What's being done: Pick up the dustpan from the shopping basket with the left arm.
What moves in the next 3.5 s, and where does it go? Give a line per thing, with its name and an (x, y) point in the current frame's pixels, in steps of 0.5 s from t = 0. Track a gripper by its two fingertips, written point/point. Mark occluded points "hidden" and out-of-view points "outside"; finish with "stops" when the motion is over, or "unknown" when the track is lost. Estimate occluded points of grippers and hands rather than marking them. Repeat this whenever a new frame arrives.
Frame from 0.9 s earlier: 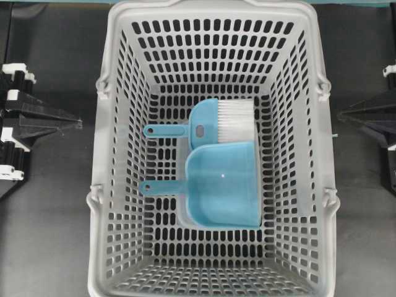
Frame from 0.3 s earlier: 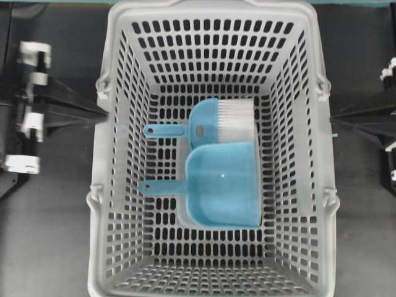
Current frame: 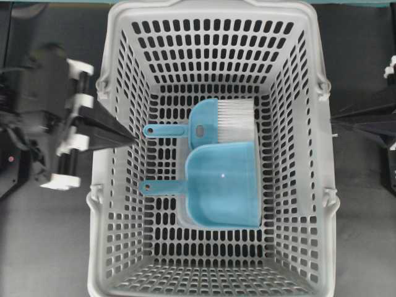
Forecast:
blue dustpan: (212, 185) (212, 185) (212, 185) (214, 176) (217, 166) (219, 157) (217, 153) (216, 152)
robot's left gripper: (136, 140)/(135, 145) (156, 135)/(152, 173) (167, 156)/(164, 202) (170, 168)/(168, 207) (177, 178)/(177, 195) (172, 154)/(171, 174) (167, 148)/(166, 169) (167, 148)/(166, 169)
robot's right gripper: (340, 131)/(339, 121) (344, 158)/(341, 101) (347, 156)/(344, 101) (348, 156)/(344, 101) (349, 157)/(345, 103) (356, 156)/(352, 101) stops

